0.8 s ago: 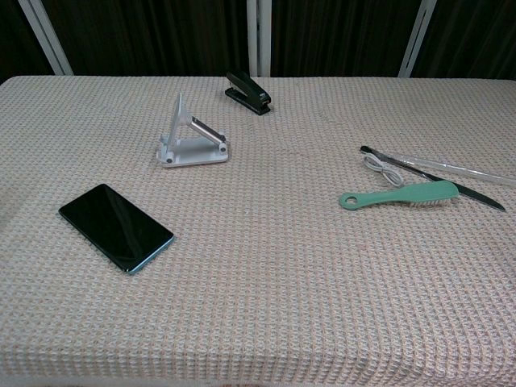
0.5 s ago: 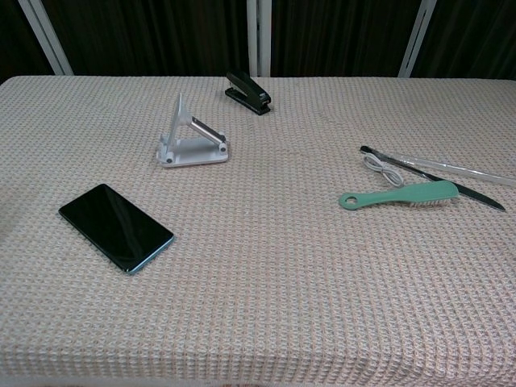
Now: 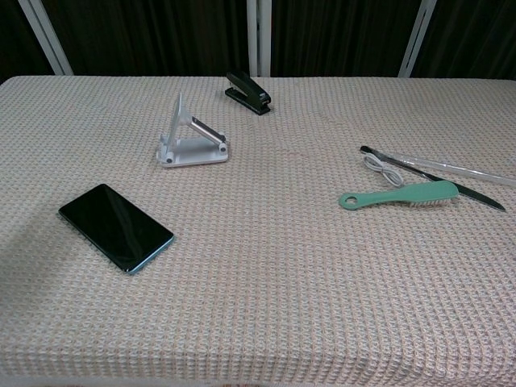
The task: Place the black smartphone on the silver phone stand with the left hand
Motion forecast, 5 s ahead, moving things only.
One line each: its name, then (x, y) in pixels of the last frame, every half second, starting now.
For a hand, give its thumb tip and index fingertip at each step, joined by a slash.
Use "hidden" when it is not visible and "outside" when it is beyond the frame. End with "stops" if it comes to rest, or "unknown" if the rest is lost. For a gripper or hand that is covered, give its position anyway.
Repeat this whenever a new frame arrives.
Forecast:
black smartphone: (116, 227) (116, 227) (116, 227) (116, 227) (112, 230) (111, 228) (108, 207) (91, 164) (91, 110) (151, 85) (164, 92)
left robot hand: outside (100, 277)/(169, 177) (110, 283)/(177, 201) (103, 273)/(171, 209) (100, 268)/(158, 221) (104, 266)/(152, 223) (105, 241)/(144, 193) (92, 187)/(116, 139) (101, 115)/(106, 79) (163, 77)/(160, 51) (176, 81)/(173, 57)

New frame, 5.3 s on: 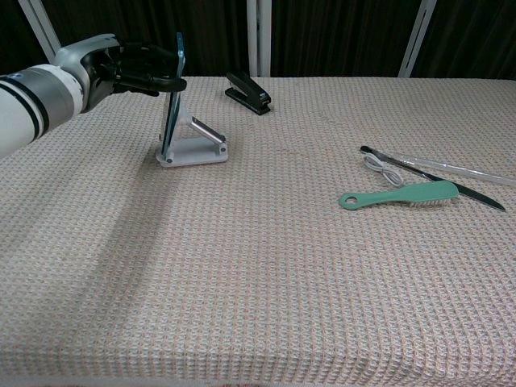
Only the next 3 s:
left robot hand: (185, 85)/(181, 61) (185, 91)/(180, 69) (184, 94)/(179, 70) (185, 95)/(182, 71) (186, 95)/(183, 63) (180, 79)/(176, 37) (124, 81)/(111, 11)

